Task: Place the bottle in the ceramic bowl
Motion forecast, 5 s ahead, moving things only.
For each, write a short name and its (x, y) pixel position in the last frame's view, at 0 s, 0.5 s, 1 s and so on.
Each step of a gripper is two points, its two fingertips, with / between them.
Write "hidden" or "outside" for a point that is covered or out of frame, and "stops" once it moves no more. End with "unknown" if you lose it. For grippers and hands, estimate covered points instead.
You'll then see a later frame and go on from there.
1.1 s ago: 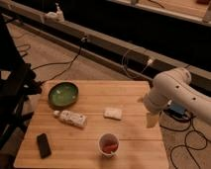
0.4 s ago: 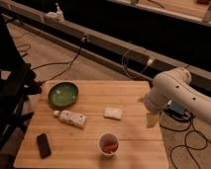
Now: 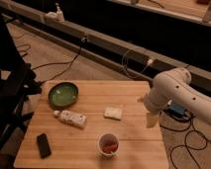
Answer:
robot's right gripper: (148, 126)/(139, 103) (148, 126)/(139, 103) (148, 126)/(139, 103) (138, 120)/(133, 97) (120, 116)/(117, 94) (99, 122)/(97, 100) (100, 122)/(97, 100) (87, 126)/(84, 104) (79, 129)/(77, 109) (78, 124)/(78, 115) (79, 115)/(79, 114)

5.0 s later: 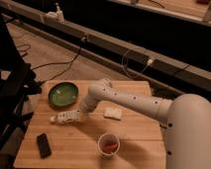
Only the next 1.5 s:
white plastic bottle: (68, 117) (65, 105) (65, 99) (64, 94)
robot's right gripper: (79, 115)/(79, 114) (77, 105)/(77, 104) (78, 96)/(78, 94) (73, 99)/(76, 88)

